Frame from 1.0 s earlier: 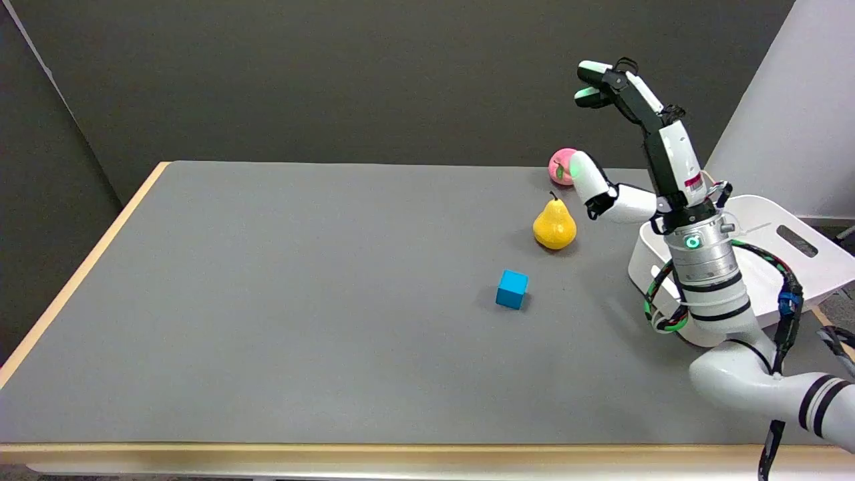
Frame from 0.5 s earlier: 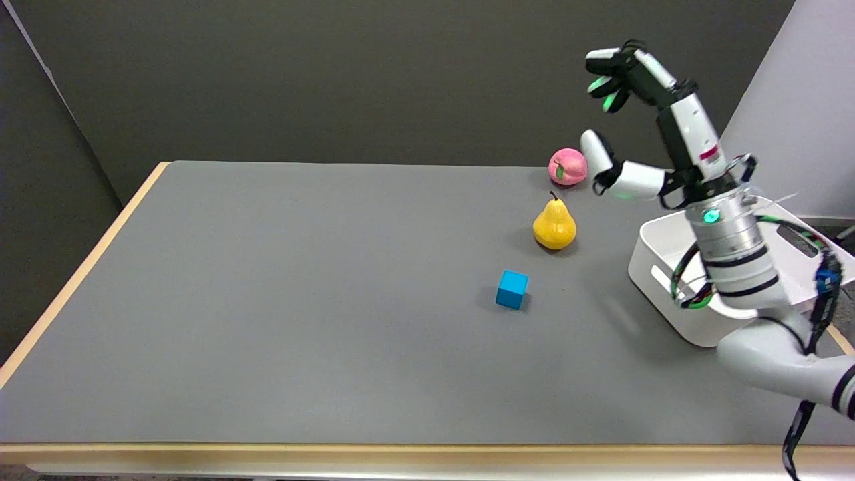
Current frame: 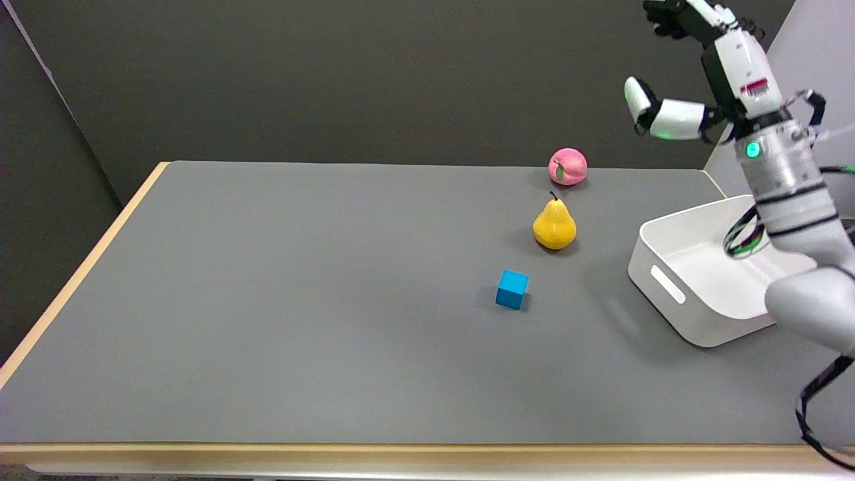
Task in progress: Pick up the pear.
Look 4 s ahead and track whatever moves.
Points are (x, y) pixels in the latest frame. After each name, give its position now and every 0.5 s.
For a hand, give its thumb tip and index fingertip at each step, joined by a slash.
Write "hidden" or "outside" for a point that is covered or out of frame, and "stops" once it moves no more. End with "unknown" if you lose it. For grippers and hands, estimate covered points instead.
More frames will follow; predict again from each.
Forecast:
five-fingered robot hand: (629, 83)/(645, 4) (589, 76)/(598, 15) (588, 130)/(595, 78) (585, 179)/(590, 136) (572, 208)/(577, 169) (555, 223)/(557, 185) (545, 235)/(547, 198) (540, 247)/(540, 205) (541, 263)/(543, 212)

